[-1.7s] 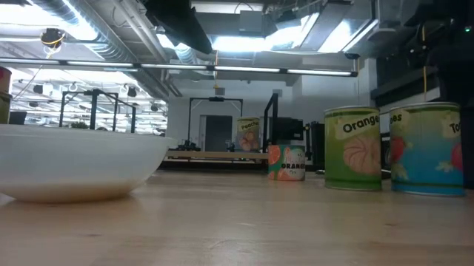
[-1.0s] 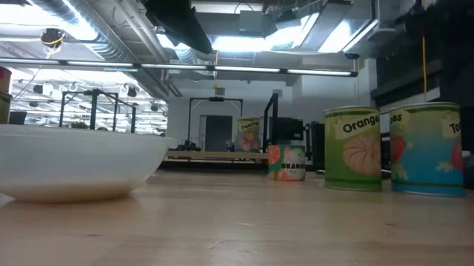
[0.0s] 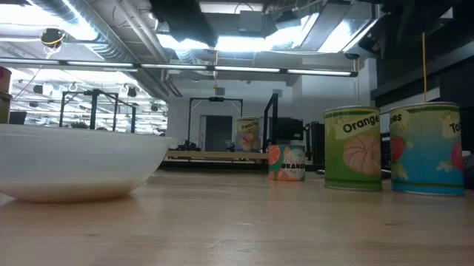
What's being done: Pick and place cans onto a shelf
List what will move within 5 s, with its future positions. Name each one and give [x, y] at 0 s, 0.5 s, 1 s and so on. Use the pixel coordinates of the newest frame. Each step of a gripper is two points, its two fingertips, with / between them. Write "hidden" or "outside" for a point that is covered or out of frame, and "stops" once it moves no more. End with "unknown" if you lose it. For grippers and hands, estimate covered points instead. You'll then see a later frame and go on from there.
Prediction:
green Oranges can: [353, 149] [353, 149] [353, 149] [353, 149] [353, 149] [352, 149] [349, 149] [338, 149] [336, 145] [341, 121] [329, 88]
robot's left gripper: [219, 44]/[218, 40] outside outside [379, 10]/[386, 0] [365, 85]/[369, 82] [344, 108]/[346, 108] [340, 111]/[341, 112] [340, 112]/[340, 112] [340, 111]/[340, 111] [348, 80]/[348, 80] [342, 47]/[342, 47]
robot's right gripper: [405, 48]/[390, 61] [406, 51]/[390, 64] [418, 58]/[401, 70] [434, 34]/[415, 48] [431, 23]/[412, 36] stops

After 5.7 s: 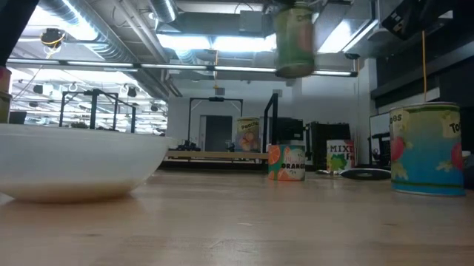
green Oranges can: [295, 41] [270, 74] [245, 106] [247, 119] [247, 125] [247, 131] stops
robot's left gripper: [293, 3]/[293, 3] [254, 26]/[254, 26] [243, 81]/[243, 81] [243, 95]/[243, 95] [241, 105]/[241, 105] [241, 111]/[241, 111] [244, 110]/[241, 111] [250, 103]/[247, 104] [245, 66]/[244, 66] [230, 44]/[230, 42] outside
robot's right gripper: [430, 22]/[412, 36] [428, 21]/[410, 35] [428, 21]/[410, 35] [422, 16]/[404, 30] [412, 5]/[394, 19] [410, 3]/[392, 16] [410, 3]/[392, 17] [410, 3]/[392, 17] [410, 3]/[392, 17] [405, 10]/[389, 24] [395, 52]/[381, 64]

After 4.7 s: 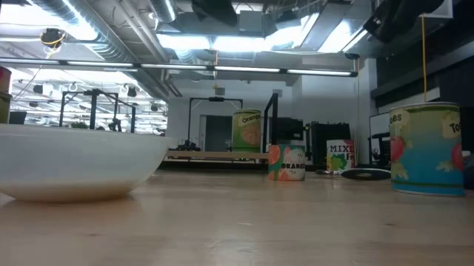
blue Tomatoes can: [427, 149] [427, 149] [427, 149] [419, 149] [397, 148] [259, 83] [202, 129] [203, 145] [204, 147] stops
robot's left gripper: [236, 25]/[236, 22] outside outside outside outside outside [180, 20]/[180, 19] [175, 24]/[175, 23] [175, 24]/[175, 23] [176, 24]/[175, 22] [186, 16]/[185, 14]
robot's right gripper: [400, 26]/[385, 39] [398, 73]/[382, 82] [401, 117]/[383, 122] [397, 122]/[389, 124] [372, 114]/[371, 114] [264, 64]/[264, 64] [212, 104]/[212, 104] [214, 122]/[214, 122] [211, 121]/[212, 122] [218, 105]/[219, 106] [300, 11]/[298, 14]

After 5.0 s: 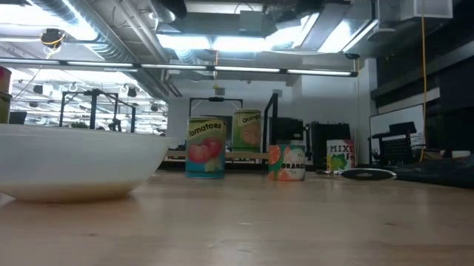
blue Tomatoes can: [206, 148] [206, 148] [206, 148] [206, 148] [206, 148] [207, 148] [205, 148] [192, 139] [172, 123] [152, 108] [150, 131]
robot's left gripper: [186, 16]/[185, 14] [216, 21]/[219, 16] [229, 73]/[232, 72] [227, 114]/[230, 116] [214, 121]/[216, 123] [211, 127]/[213, 129] [211, 127]/[211, 127] [222, 92]/[222, 92] [200, 75]/[200, 75] [161, 95]/[161, 95] [158, 118]/[158, 118]
robot's right gripper: [300, 11]/[298, 14] [365, 26]/[361, 29] [364, 60]/[361, 63] stops

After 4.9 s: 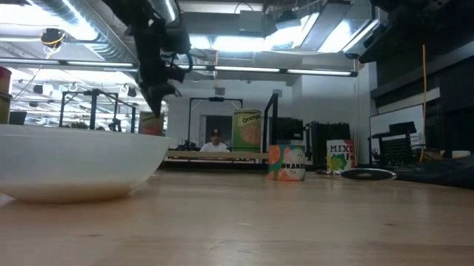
robot's left gripper: [159, 115]/[159, 115] [157, 119]/[157, 119] [156, 119]/[157, 120] [156, 119]/[157, 121] [156, 116]/[158, 118] [164, 93]/[167, 93] [207, 61]/[209, 59] [218, 29]/[220, 24] [219, 29]/[220, 24] [222, 37]/[224, 32] [223, 38]/[224, 34]
robot's right gripper: [365, 60]/[362, 63] [365, 60]/[362, 63] [365, 60]/[362, 63] [365, 60]/[362, 63] [365, 60]/[362, 63] [365, 60]/[362, 63] [365, 61]/[362, 63] [356, 68]/[351, 72] [355, 108]/[353, 106] [348, 138]/[347, 134] [347, 146]/[346, 143]

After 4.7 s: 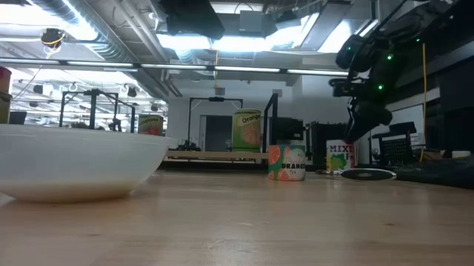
pink and white mixed fruit can: [341, 157] [339, 157] [362, 158] [365, 158] [365, 158] [365, 158] [365, 158] [368, 151] [375, 134] [355, 82] [347, 36]
robot's left gripper: [223, 38]/[225, 33] [223, 38]/[224, 33] [223, 38]/[224, 33] [223, 38]/[224, 33] [223, 38]/[224, 33] [223, 37]/[224, 33] [223, 37]/[224, 33] [223, 37]/[224, 33] [223, 37]/[224, 33] [223, 37]/[224, 33] outside
robot's right gripper: [349, 146]/[347, 142] [346, 145]/[346, 144] [349, 148]/[349, 148] [351, 146]/[351, 145] [340, 118]/[346, 116] [349, 129]/[359, 130] [354, 152]/[364, 152] [361, 153]/[361, 153] [372, 129]/[373, 129] [357, 52]/[357, 53] outside

